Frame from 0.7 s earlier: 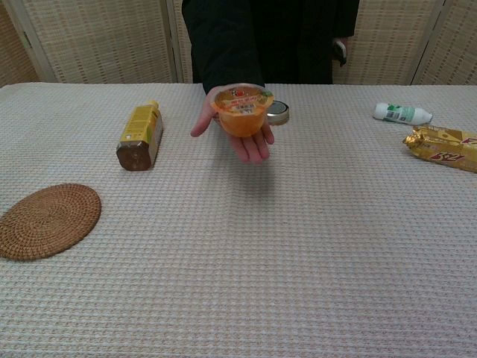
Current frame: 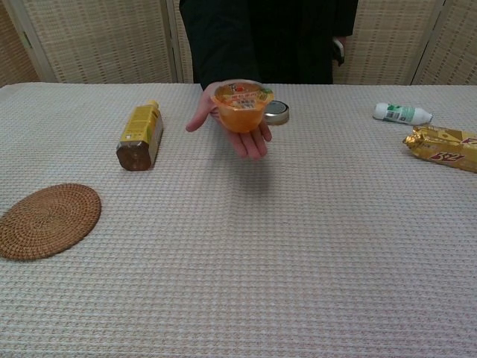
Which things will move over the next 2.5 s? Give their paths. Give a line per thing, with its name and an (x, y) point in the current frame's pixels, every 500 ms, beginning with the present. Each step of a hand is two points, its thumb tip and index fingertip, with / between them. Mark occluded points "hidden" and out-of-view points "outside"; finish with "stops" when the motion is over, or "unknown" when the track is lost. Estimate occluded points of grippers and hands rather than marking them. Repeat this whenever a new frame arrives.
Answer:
orange jelly cup: (241, 105) (244, 105) (245, 108) (252, 102) (302, 89) (359, 145)
right hand (five-fingered robot): outside (347, 135)/(294, 54) (253, 134)/(214, 68) (249, 115)/(222, 80) (298, 99)/(270, 65) (356, 156)/(329, 126)

